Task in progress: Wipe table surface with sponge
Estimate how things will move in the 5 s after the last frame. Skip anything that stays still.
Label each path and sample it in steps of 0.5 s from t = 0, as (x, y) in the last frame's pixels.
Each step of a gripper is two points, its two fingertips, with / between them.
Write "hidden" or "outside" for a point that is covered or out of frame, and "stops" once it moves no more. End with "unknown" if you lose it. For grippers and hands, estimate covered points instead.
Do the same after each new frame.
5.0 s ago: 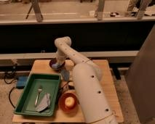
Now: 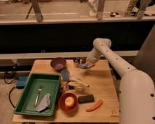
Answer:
blue sponge: (83, 66) (84, 67) (86, 69) (87, 70) (88, 71) (89, 73) (91, 74) (92, 76) (93, 77) (95, 78) (96, 80)
robot's right gripper: (87, 67)/(86, 66) (88, 69)/(87, 68) (91, 72)/(90, 71) (94, 74)/(94, 73) (95, 75)/(94, 74) (95, 77)/(95, 76) (95, 78)/(95, 77) (96, 79)/(95, 78) (97, 80)/(96, 79) (98, 81)/(97, 79) (99, 81)/(99, 80)

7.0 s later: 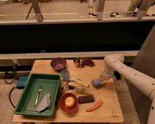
blue sponge: (97, 83) (98, 80) (98, 78) (94, 76) (90, 77) (94, 80) (101, 81) (101, 77) (96, 76) (89, 76) (92, 80)
robot's right gripper: (101, 83)/(100, 82) (102, 81)/(102, 81) (101, 79)/(101, 78) (97, 76)/(97, 75) (92, 77)/(92, 76) (98, 81)/(97, 80) (105, 82)/(104, 81) (105, 78)/(104, 77) (100, 76)/(100, 75) (91, 76)/(91, 75) (95, 81)/(95, 80)

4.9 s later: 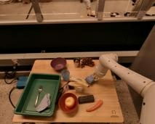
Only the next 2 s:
blue sponge: (90, 80) (100, 83) (102, 82) (94, 78) (88, 79)
robot's right gripper: (94, 80)/(93, 79) (104, 84)/(103, 83) (107, 82)/(106, 81) (98, 78)/(97, 77) (91, 80)/(91, 80)

